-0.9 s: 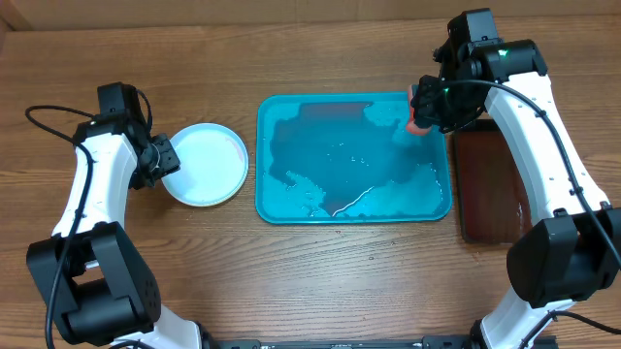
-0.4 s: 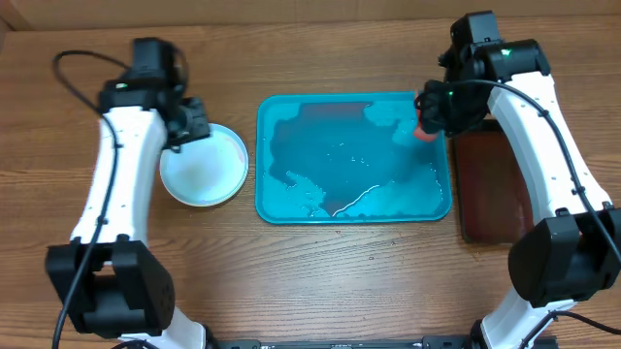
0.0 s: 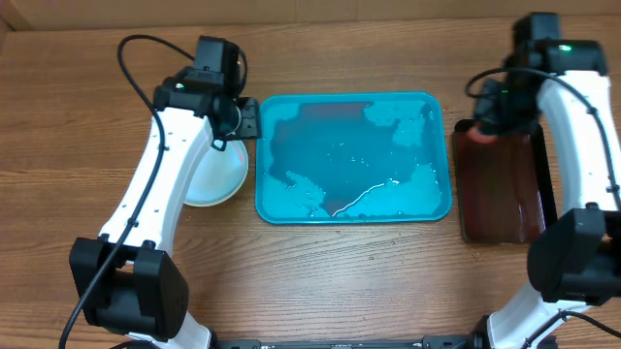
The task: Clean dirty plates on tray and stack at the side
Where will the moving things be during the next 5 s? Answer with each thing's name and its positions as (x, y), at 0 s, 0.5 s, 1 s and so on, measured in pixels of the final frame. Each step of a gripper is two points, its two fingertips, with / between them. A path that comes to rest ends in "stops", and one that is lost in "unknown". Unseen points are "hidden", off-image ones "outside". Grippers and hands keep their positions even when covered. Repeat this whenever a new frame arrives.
red and dark green sponge: (483, 122) (492, 156) (496, 173) (493, 177) (491, 180) stops
robot's left gripper: (225, 127)/(255, 124) (234, 126)/(265, 124) (234, 126)/(266, 124) (218, 121)/(268, 118) (195, 104)/(248, 97) stops
robot's right gripper: (491, 126)/(491, 126) (503, 169)/(503, 169) (494, 170)/(503, 175) (474, 123)/(491, 130) (435, 100)/(470, 110) (462, 82)/(522, 99) (508, 91)/(577, 109) (529, 112)/(603, 131) (512, 61)/(578, 76) (464, 164)/(517, 160) (452, 190)/(500, 186)

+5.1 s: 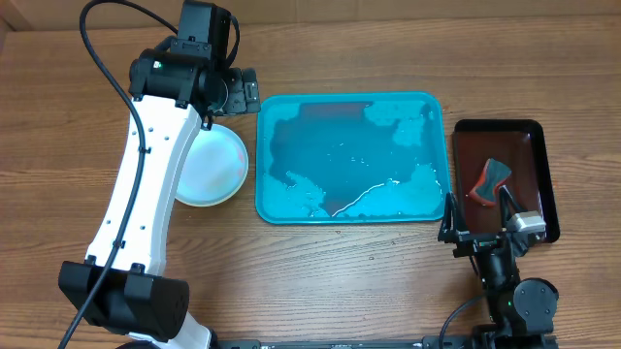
robot's left gripper: (193, 104)/(246, 97) (193, 104)/(246, 97) (193, 104)/(246, 97) (188, 86)/(243, 78) (157, 38)/(224, 41) (134, 132)/(197, 128) (157, 192)/(213, 189) (159, 207)/(213, 204) stops

